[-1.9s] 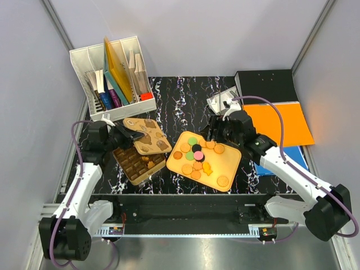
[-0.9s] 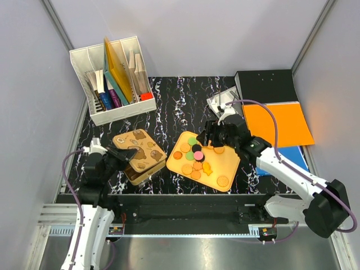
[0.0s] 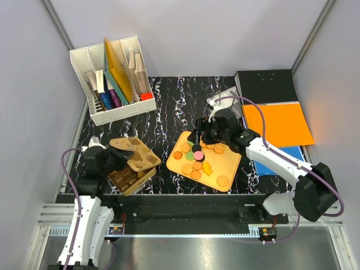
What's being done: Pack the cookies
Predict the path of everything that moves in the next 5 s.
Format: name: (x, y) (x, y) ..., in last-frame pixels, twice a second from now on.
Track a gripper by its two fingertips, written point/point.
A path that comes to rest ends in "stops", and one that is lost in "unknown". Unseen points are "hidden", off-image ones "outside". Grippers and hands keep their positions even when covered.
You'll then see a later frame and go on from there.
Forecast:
bear-patterned tin lid: (135, 154) (124, 118) (116, 89) (118, 79) (120, 78) (122, 80) (124, 83) (126, 87) (129, 92) (130, 95) (143, 89)
gold compartment cookie tin: (128, 168) (128, 168) (128, 168) (128, 168) (128, 168) (130, 166) (138, 157) (146, 148) (153, 138) (156, 134) (157, 134)
robot's left gripper: (131, 154)/(132, 152) (125, 121)/(126, 119) (114, 88)/(115, 87) (116, 81)/(117, 80) (118, 80)/(119, 79) (120, 82)/(121, 80) (121, 86)/(122, 85) (123, 89)/(124, 88) (126, 92)/(127, 91) (127, 97)/(129, 95) (135, 88)/(136, 86)
robot's right gripper: (188, 139)/(201, 138) (185, 140)/(195, 140) (168, 148)/(178, 147) (151, 153)/(159, 150) (149, 157)/(157, 153) (147, 159)/(155, 155) (148, 158)/(152, 156) (161, 145)/(164, 144) (169, 135)/(173, 135) (174, 133)/(186, 131) (186, 110)/(198, 112)

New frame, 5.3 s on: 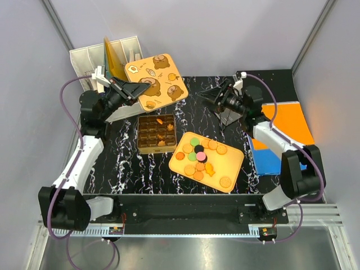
bear-patterned tin lid: (156, 83) (170, 92) (176, 96) (179, 97) (179, 97) (180, 101) (182, 106) (182, 110) (177, 116) (173, 124) (171, 128)
robot's left gripper: (148, 84)/(149, 83) (159, 93)/(159, 92) (167, 95)/(166, 94) (169, 97)/(169, 96) (168, 97)/(168, 95) (154, 96)/(155, 94) (139, 124)/(141, 122) (131, 144)/(132, 143) (134, 146)/(135, 145) stops
robot's right gripper: (198, 94)/(201, 102) (204, 83)/(201, 88) (187, 99)/(189, 102) (187, 100)/(188, 102) (189, 99)/(189, 99) (196, 94)/(196, 94) (194, 99)/(194, 99) (188, 110)/(188, 111) (183, 115)/(183, 116) (178, 124)/(179, 124) (177, 127)/(178, 129)

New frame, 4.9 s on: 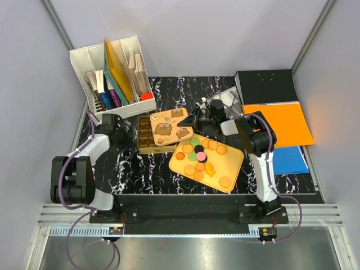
bear-patterned tin lid: (172, 127) (169, 129) (169, 130) (170, 129) (170, 129) (170, 129) (169, 129) (164, 129) (160, 129) stops
robot's right gripper: (178, 126)/(178, 127) (175, 130)/(180, 136) (176, 126)/(184, 133) (183, 120)/(192, 127) (191, 124)/(197, 128) (199, 115)/(199, 115) (188, 129)/(188, 129) (183, 129)/(183, 129) (179, 127)/(180, 127) (181, 121)/(184, 122) (180, 121)/(182, 122)

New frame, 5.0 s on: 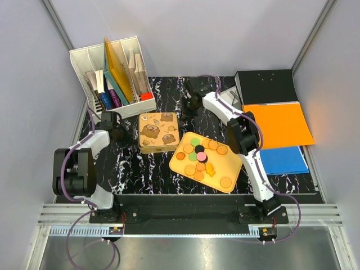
robot's right gripper: (181, 121)/(182, 121) (174, 122)/(176, 122) (176, 120)/(179, 120) (183, 127)/(185, 127) (176, 134)/(177, 134) (176, 133)/(177, 133) (178, 135)/(180, 135) (182, 124)/(183, 124) (178, 113)/(179, 113) (178, 123)/(179, 123) (173, 123)/(175, 123)

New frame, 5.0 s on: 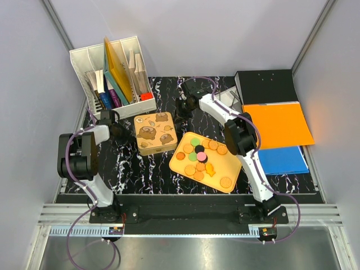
robot's left gripper: (136, 140)/(136, 139) (134, 140)/(134, 139) (128, 143)/(129, 139) (121, 141)/(128, 125) (133, 141)/(142, 127) (135, 143)/(144, 131) (135, 140)/(141, 131) (136, 139)/(140, 131) (136, 139)/(140, 131) (136, 140)/(140, 131) (133, 141)/(139, 132)
robot's right gripper: (173, 123)/(175, 123) (178, 121)/(181, 121) (184, 110)/(194, 114) (177, 113)/(185, 118) (171, 118)/(179, 122) (171, 119)/(179, 123) (171, 121)/(179, 125) (171, 122)/(179, 126) (166, 108)/(168, 109) (163, 116)/(164, 117) (163, 119)/(165, 120)

